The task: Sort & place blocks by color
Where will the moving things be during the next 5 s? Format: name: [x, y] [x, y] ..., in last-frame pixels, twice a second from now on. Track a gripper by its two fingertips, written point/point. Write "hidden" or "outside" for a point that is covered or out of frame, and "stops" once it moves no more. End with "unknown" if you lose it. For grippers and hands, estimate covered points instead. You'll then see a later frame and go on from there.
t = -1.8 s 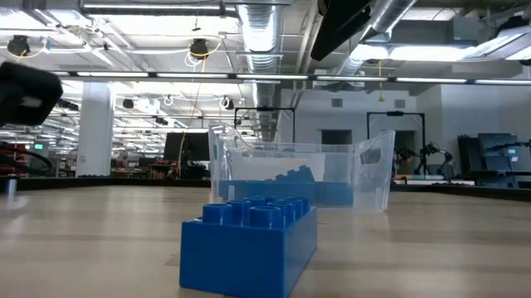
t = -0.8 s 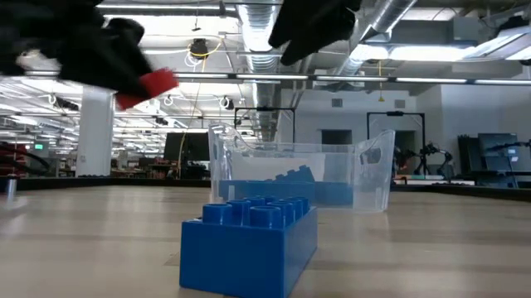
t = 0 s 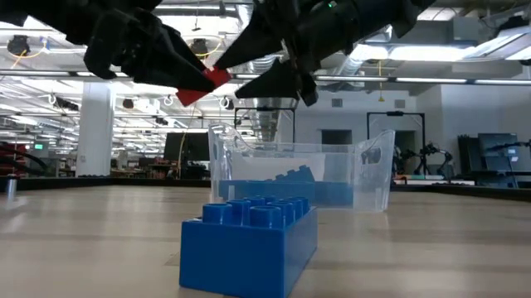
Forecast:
red block: [203, 85] [214, 76] [257, 68] [402, 49] hidden hidden hidden hidden hidden hidden hidden
blue block: [249, 248] [249, 248] [249, 248] [249, 248] [249, 248] [249, 248] [249, 248] [249, 248] [249, 248] [248, 241] [247, 233]
robot's left gripper: [214, 83]/[212, 86] [223, 73]/[223, 74] [223, 68]/[223, 70] outside outside outside outside outside stops
robot's right gripper: [219, 69]/[238, 98] [213, 57]/[231, 91] [219, 63]/[224, 75] [390, 9]/[385, 25] outside outside outside [307, 48]/[280, 71] [324, 145]/[274, 146] [332, 205]/[257, 185] [337, 263]/[272, 233]

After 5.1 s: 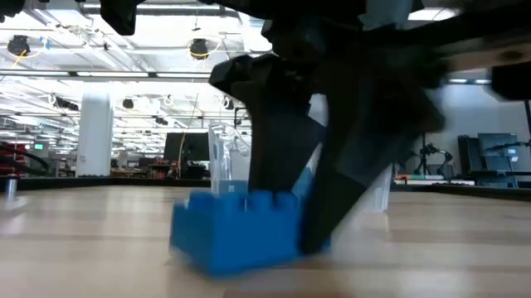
blue block: [247, 232] [259, 71] [265, 90] [269, 154] [272, 193] stops
robot's left gripper: outside outside outside outside outside outside outside outside [126, 19]/[126, 19] [122, 37]/[122, 37] [106, 42]/[106, 42]
robot's right gripper: [322, 244]/[278, 225] [284, 71]/[280, 73] [304, 127]/[302, 127] [310, 127]/[310, 138] [269, 20]/[269, 54] outside [380, 5]/[373, 22] [420, 17]/[413, 27] [429, 63]/[428, 65] [431, 73]/[427, 77] [431, 75]/[427, 78]

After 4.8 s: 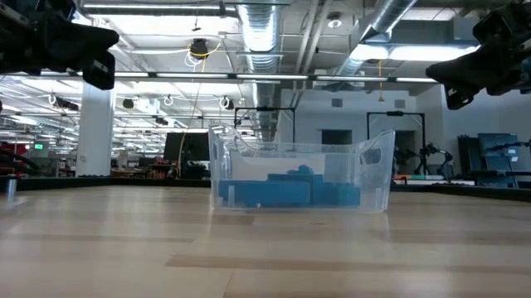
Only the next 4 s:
robot's left gripper: [116, 39]/[116, 39] [106, 42]/[106, 42] [125, 57]/[125, 57] stops

